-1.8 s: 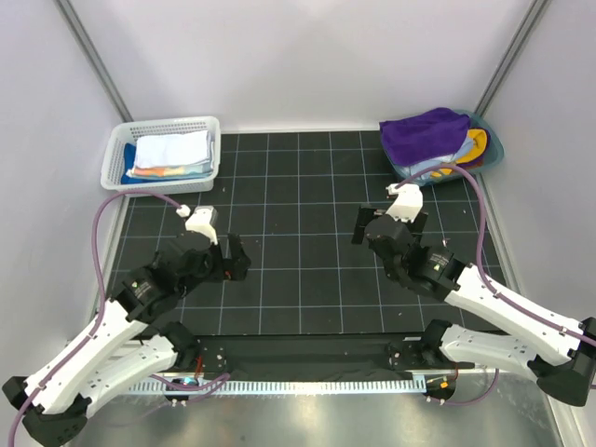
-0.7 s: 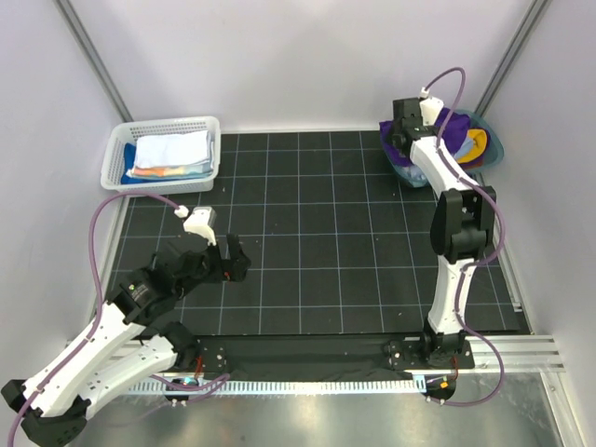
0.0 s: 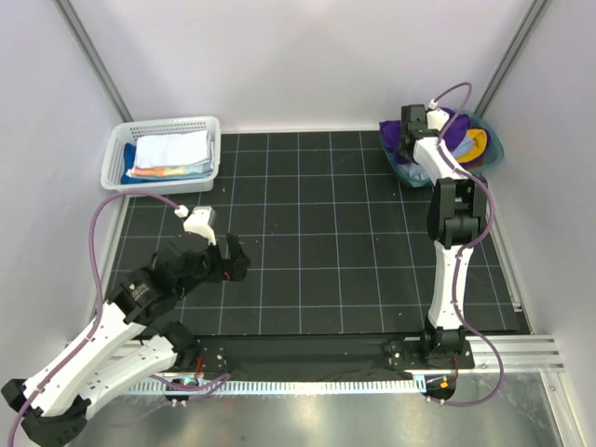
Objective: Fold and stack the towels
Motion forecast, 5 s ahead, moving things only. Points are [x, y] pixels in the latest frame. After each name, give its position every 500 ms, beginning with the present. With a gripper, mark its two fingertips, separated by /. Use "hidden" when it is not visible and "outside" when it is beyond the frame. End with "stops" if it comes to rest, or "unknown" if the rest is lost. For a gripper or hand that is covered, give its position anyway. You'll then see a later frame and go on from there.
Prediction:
purple towel: [425, 136] [425, 136] [425, 136] [425, 136] [425, 135] [424, 133] [411, 131] [375, 153] [352, 199] [353, 229] [354, 236]
robot's left gripper: [216, 259]/[249, 260] [216, 259]/[249, 260] [216, 259]/[249, 260] [215, 259]/[249, 260] [215, 259]/[248, 259] [215, 259]/[248, 259] [214, 258]/[247, 259] [209, 257]/[243, 256] [223, 260]/[255, 254] [271, 262]/[296, 259] [302, 243]/[318, 240]
robot's right gripper: [407, 153]/[415, 158] [404, 153]/[414, 160] [401, 154]/[413, 162] [404, 156]/[413, 163] [407, 158]/[411, 161] [413, 146]/[413, 146] [414, 115]/[415, 115] [341, 146]/[342, 146] [321, 256]/[322, 256] [361, 284]/[362, 285] [370, 292]/[371, 292]

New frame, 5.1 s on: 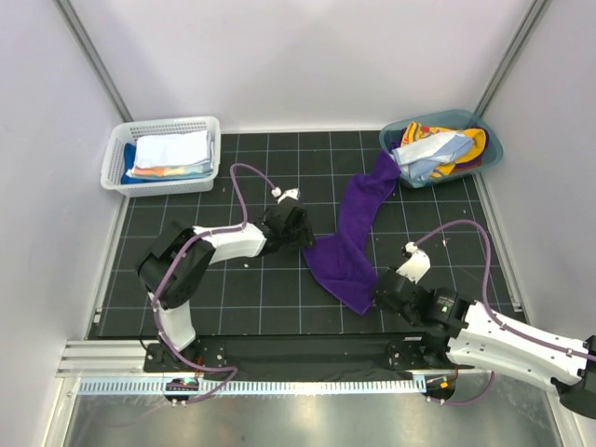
purple towel: [354, 237] [343, 241] [332, 248] [332, 248] [331, 248] [324, 225] [306, 204] [288, 215] [272, 227] [277, 238] [287, 232]
robot's left gripper: [304, 243]/[314, 242] [281, 258]/[281, 258] [266, 268]/[266, 268] [266, 268]/[266, 268] [264, 269]/[264, 269] [258, 227]/[258, 227] [238, 151]/[238, 151] [218, 132]/[218, 132] [200, 163]/[200, 163] [189, 167]/[189, 167] [254, 139]/[254, 139]
robot's right gripper: [371, 292]/[372, 293] [360, 298]/[370, 301] [349, 306]/[365, 308] [340, 312]/[356, 314] [349, 312]/[349, 312] [342, 249]/[343, 249] [377, 165]/[377, 165] [379, 135]/[379, 135] [342, 173]/[343, 173] [338, 170]/[338, 170] [334, 124]/[335, 124]

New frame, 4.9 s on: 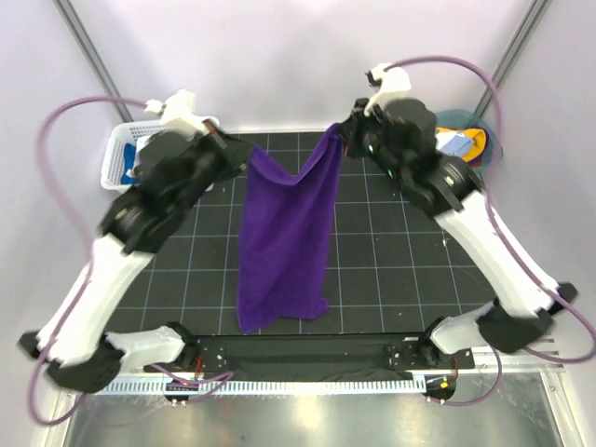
purple towel: [287, 234] [291, 215] [296, 205] [302, 216] [298, 247] [297, 255] [296, 235] [295, 213] [296, 219] [296, 227] [296, 231]
robot's left gripper: [251, 142]/[251, 142] [244, 129]/[244, 129] [247, 130]/[247, 130] [231, 170]/[231, 170] [198, 172]/[198, 172] [250, 159]/[250, 159] [253, 139]/[253, 139] [254, 118]/[254, 118] [253, 159]/[253, 158] [257, 190]/[257, 190] [255, 220]/[255, 220]
robot's right gripper: [337, 127]/[337, 127] [324, 124]/[324, 124] [328, 125]/[329, 125] [367, 158]/[367, 158] [387, 171]/[387, 171] [329, 155]/[329, 155] [327, 142]/[327, 142] [332, 121]/[332, 121] [333, 160]/[333, 160] [338, 191]/[338, 191] [342, 216]/[342, 216]

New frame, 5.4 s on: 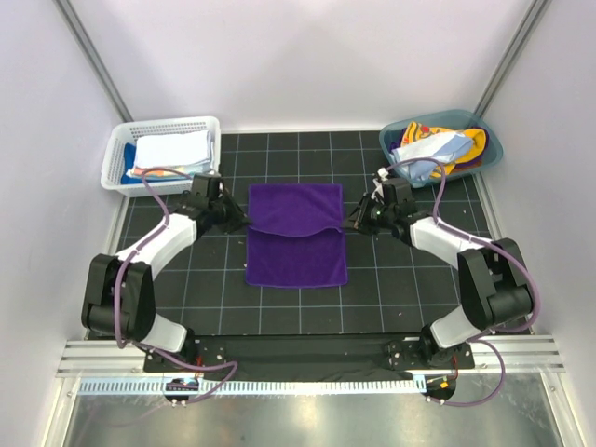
purple towel: [296, 236] [296, 239] [296, 243] [296, 245] stops
robot's left gripper: [251, 222]/[251, 222] [250, 235]/[250, 235] [248, 248]/[248, 248] [246, 251]/[246, 251] [244, 250]/[244, 249] [244, 270]/[244, 270] [245, 278]/[245, 277] [238, 281]/[249, 274] [242, 268]/[250, 264] [250, 278]/[258, 275] [251, 277]/[259, 273]
robot's right gripper: [341, 226]/[342, 226] [344, 239]/[344, 239] [348, 252]/[349, 252] [349, 253]/[349, 253] [348, 252]/[348, 252] [346, 270]/[346, 270] [344, 281]/[346, 281] [344, 280]/[354, 283] [339, 280]/[347, 282] [342, 283]/[350, 285] [344, 283]/[347, 283]

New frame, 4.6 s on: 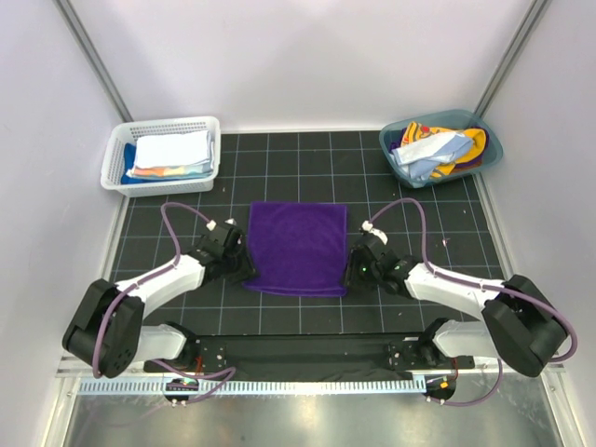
purple towel: [296, 249] [297, 249] [300, 252] [299, 261] [299, 262] [299, 262] [300, 259] [302, 257] [302, 257] [302, 256] [301, 248]
robot's left gripper: [251, 277]/[258, 274] [251, 277]/[259, 273] [251, 278]/[257, 275] [243, 288]/[251, 284] [236, 241]/[250, 237] [244, 224]/[257, 222] [243, 219]/[256, 216] [248, 214]/[261, 211] [251, 213]/[264, 210] [257, 210]/[262, 209] [260, 200]/[260, 200]
robot's right gripper: [341, 282]/[350, 284] [347, 284]/[347, 284] [347, 290]/[349, 290] [351, 299]/[363, 299] [353, 238]/[368, 241] [345, 221]/[359, 222] [349, 220]/[362, 221] [347, 209]/[361, 210] [344, 212]/[357, 213] [347, 212]/[349, 212] [348, 205]/[349, 205]

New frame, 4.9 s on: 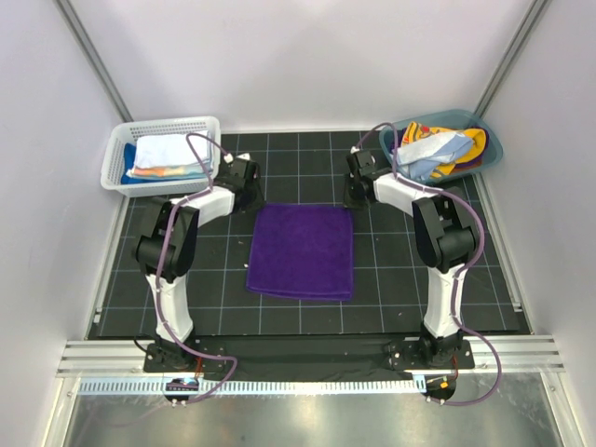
purple towel: [302, 251] [297, 237] [294, 234] [293, 242] [292, 246] [292, 249] stops
robot's left gripper: [261, 205]/[261, 205] [257, 183]/[257, 183] [251, 184]/[251, 184] [245, 209]/[245, 209] [242, 223]/[242, 223] [241, 230]/[241, 230] [240, 243]/[240, 243] [235, 255]/[245, 250] [245, 229]/[249, 227] [244, 255]/[244, 255] [237, 256]/[243, 253]
robot's right gripper: [347, 208]/[349, 208] [346, 195]/[347, 195] [343, 192]/[344, 192] [341, 225]/[342, 225] [341, 238]/[342, 238] [340, 247]/[341, 247] [340, 253]/[341, 253] [336, 263]/[347, 262] [327, 248]/[339, 248] [334, 270]/[346, 269] [337, 271]/[348, 271]

